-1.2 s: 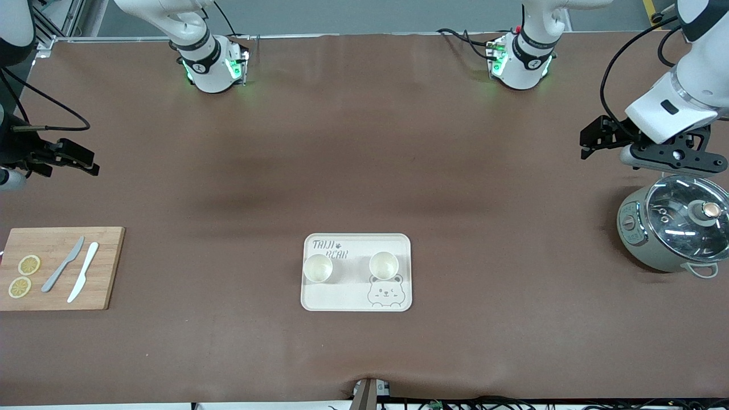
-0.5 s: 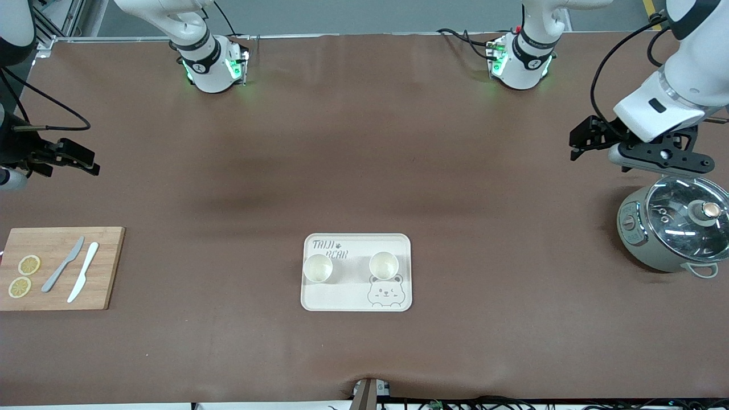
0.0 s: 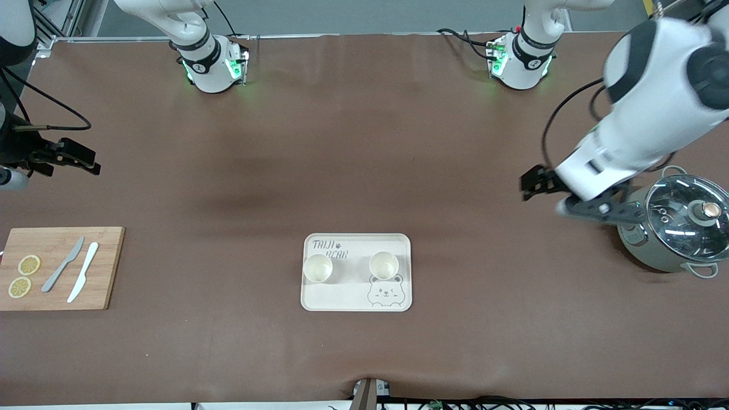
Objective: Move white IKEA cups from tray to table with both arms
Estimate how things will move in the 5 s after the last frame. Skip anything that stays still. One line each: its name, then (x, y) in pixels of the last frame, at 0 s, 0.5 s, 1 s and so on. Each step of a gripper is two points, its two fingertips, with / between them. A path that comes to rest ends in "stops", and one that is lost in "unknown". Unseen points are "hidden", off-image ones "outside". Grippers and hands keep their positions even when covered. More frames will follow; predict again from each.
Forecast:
white cup: (318, 269) (318, 269) (318, 269) (318, 269) (318, 269) (318, 269) (318, 269) (318, 269) (319, 265) (300, 269) (259, 280)
white cup: (384, 265) (384, 265) (384, 265) (384, 265) (384, 265) (384, 265) (386, 262) (392, 258) (449, 235) (486, 216) (496, 203)
robot's left gripper: (524, 198)/(567, 204) (430, 238)/(468, 241) (391, 251)/(425, 254) (388, 258)/(421, 261) (386, 263)/(418, 267) (385, 261)/(414, 264) (395, 264)/(402, 264) (406, 262)/(407, 262) (461, 247)/(462, 247) (501, 214)/(502, 214) (506, 202)/(507, 202)
robot's right gripper: (55, 172)/(98, 171) (78, 183)/(119, 180) (140, 215)/(179, 207) (195, 236)/(231, 232) (235, 252)/(270, 251) (261, 259)/(294, 258) (276, 266)/(308, 266) (285, 266)/(316, 266) (303, 264)/(312, 264) (311, 267)/(312, 267) (262, 283)/(263, 283)

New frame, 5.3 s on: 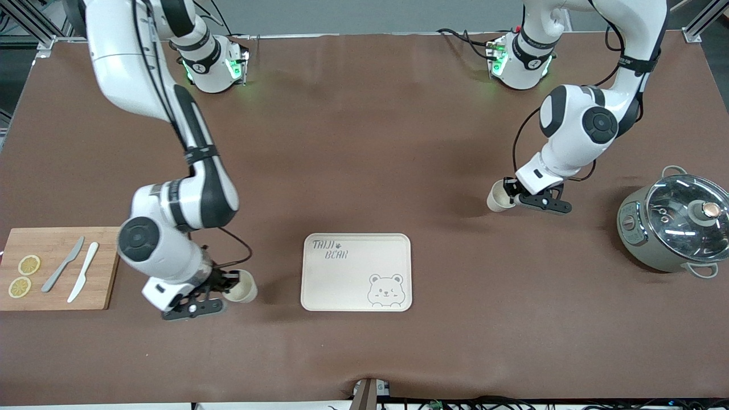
white cup: (239, 286) (187, 287) (162, 284) (168, 280) stops
robot's left gripper: (511, 202)/(512, 202) (510, 213)/(511, 213) (506, 214)/(514, 216) (499, 209)/(527, 216) (517, 195)/(549, 202) (519, 213)/(554, 215) (517, 194)/(558, 196) (571, 159)/(620, 166) (581, 154)/(629, 160) (592, 155)/(641, 162) (591, 158)/(639, 165)
robot's right gripper: (225, 290)/(226, 290) (168, 292)/(169, 292) (145, 290)/(146, 290) (153, 286)/(154, 286) (156, 285)/(158, 284) (146, 291)/(168, 281) (120, 297)/(153, 284) (89, 267)/(126, 260) (53, 220)/(96, 216) (51, 187)/(96, 183) (33, 183)/(81, 181)

